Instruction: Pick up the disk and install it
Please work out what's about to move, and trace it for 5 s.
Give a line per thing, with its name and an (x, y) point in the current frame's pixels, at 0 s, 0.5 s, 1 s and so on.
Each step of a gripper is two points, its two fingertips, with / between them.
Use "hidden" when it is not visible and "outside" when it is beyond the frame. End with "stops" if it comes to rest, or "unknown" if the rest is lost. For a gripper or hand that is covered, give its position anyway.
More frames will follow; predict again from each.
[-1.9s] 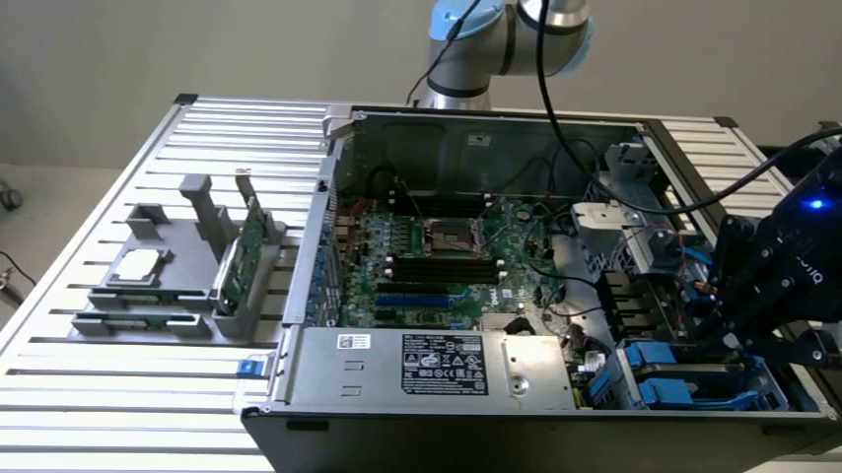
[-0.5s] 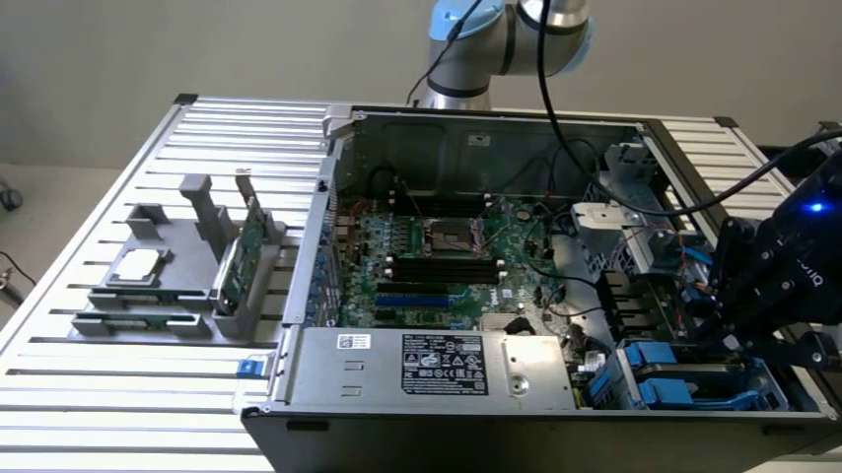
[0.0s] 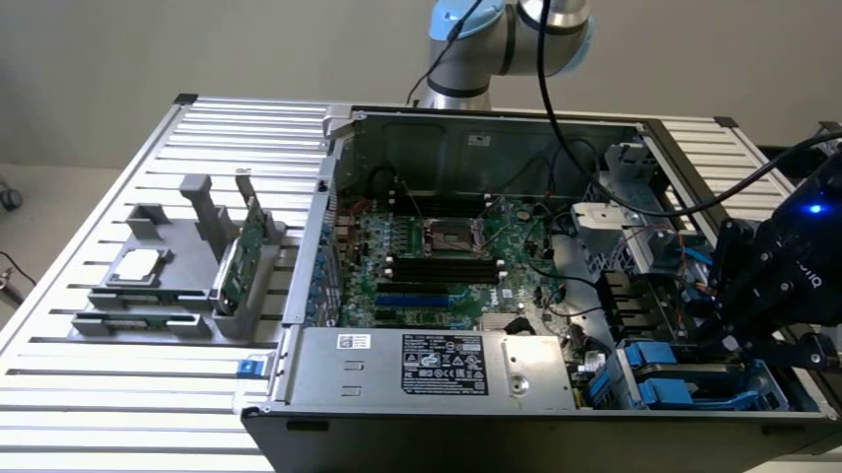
black robot gripper: (688, 315)/(699, 347) (688, 313)/(701, 351) (690, 309)/(707, 350) (692, 302)/(714, 346) (690, 309)/(708, 347) (681, 315)/(695, 348) (665, 317)/(676, 348) (662, 318)/(672, 348) (662, 318)/(672, 348) (662, 318)/(672, 348) (657, 309)/(668, 340)

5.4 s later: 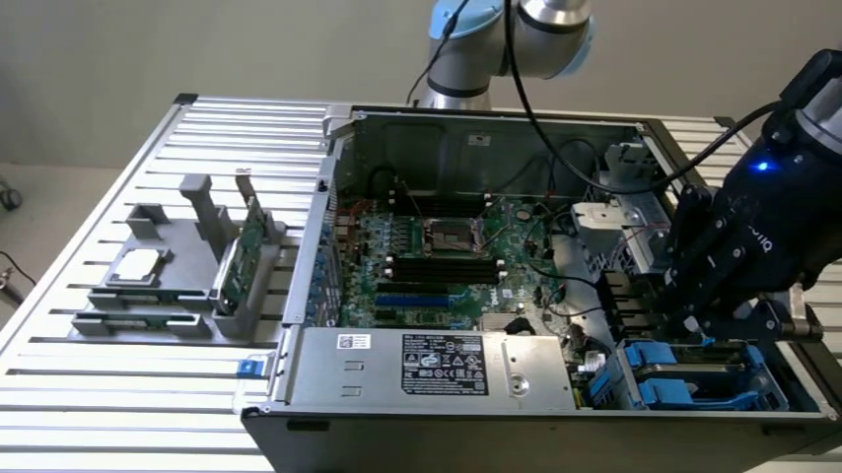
black robot gripper: (653, 300)/(663, 330) (653, 291)/(664, 322) (656, 285)/(667, 315) (662, 280)/(672, 310) (667, 278)/(677, 308) (672, 278)/(682, 308) (676, 279)/(687, 310) (679, 281)/(689, 311) (678, 279)/(688, 309) (679, 281)/(689, 310) (681, 287)/(690, 313)

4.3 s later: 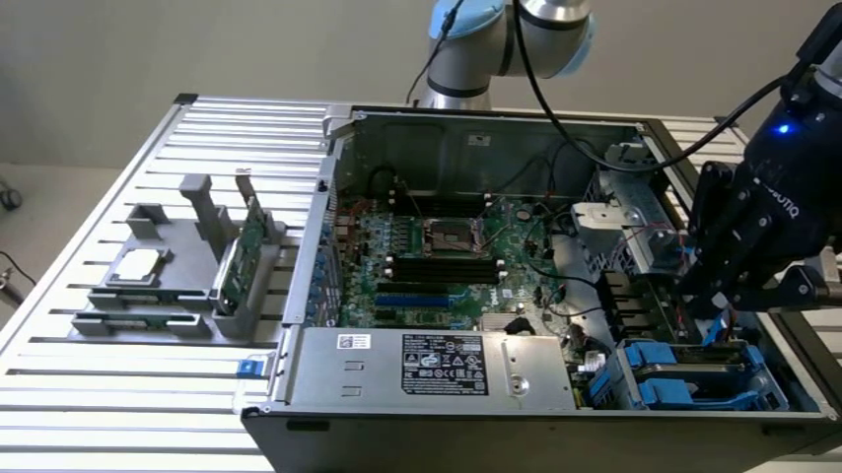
black robot gripper: (678, 279)/(688, 309) (680, 284)/(690, 312) (682, 291)/(690, 313) (682, 297)/(688, 313) (682, 299)/(686, 312) (682, 302)/(686, 312) (684, 304)/(688, 314) (685, 306)/(689, 316) (687, 308)/(691, 319) (689, 311)/(693, 322) (691, 314)/(695, 325)

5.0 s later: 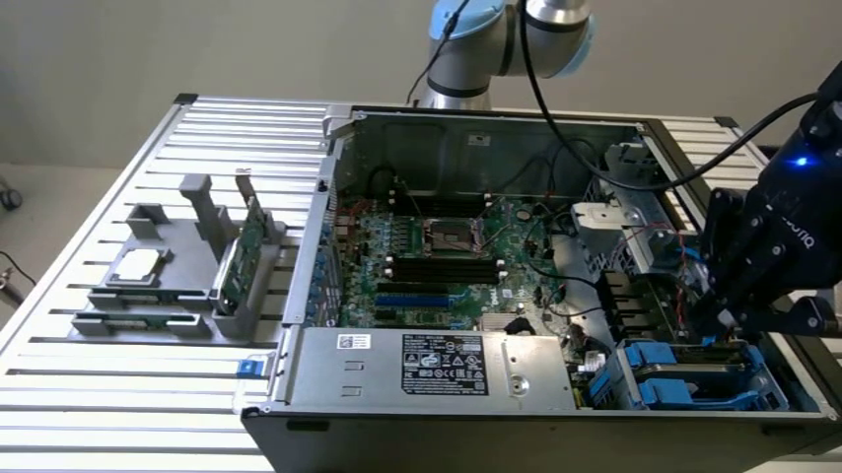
black robot gripper: (691, 314)/(695, 325) (689, 318)/(693, 328) (688, 321)/(692, 331) (686, 324)/(690, 335) (684, 326)/(688, 336) stops

